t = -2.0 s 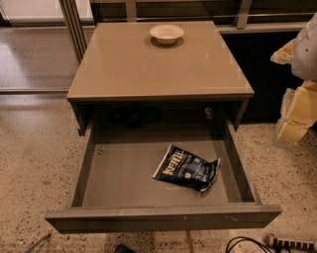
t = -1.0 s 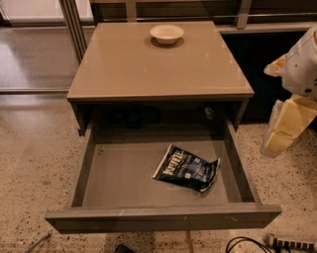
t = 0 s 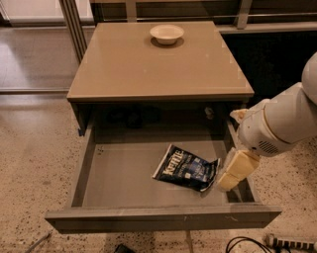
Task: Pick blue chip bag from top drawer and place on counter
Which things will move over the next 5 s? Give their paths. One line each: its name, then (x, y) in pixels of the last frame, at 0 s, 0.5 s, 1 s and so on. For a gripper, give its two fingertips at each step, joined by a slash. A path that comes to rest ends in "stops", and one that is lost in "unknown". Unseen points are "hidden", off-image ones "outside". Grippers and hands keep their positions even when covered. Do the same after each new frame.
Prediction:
blue chip bag: (187, 168) (187, 168) (187, 168) (187, 168) (187, 168) (186, 168) (186, 168) (184, 170) (183, 172) stops
robot gripper: (219, 188)/(231, 114) (212, 185)/(224, 116) (200, 178)/(211, 116) (197, 184)/(207, 127) (198, 192)/(207, 140) (193, 194)/(202, 143) (180, 201)/(190, 150) (179, 196)/(187, 154) (178, 191)/(184, 156) (177, 187)/(182, 158) (177, 187)/(182, 158)

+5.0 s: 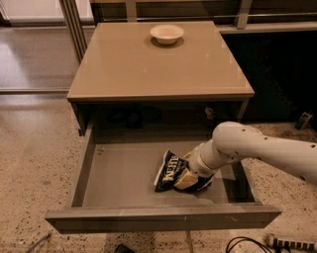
blue chip bag: (183, 173) (187, 166) (184, 138) (179, 108) (176, 91) (166, 80) (156, 69) (157, 62) (157, 60) (154, 68) (154, 70)
robot gripper: (177, 187)/(182, 158) (181, 177)/(185, 151) (176, 148)/(180, 122) (170, 117)/(174, 89) (167, 101)/(172, 73) (158, 90)/(162, 63) (150, 80)/(153, 53) (151, 71)/(154, 47) (152, 69)/(154, 45) (149, 76)/(151, 52) (148, 78)/(151, 53)

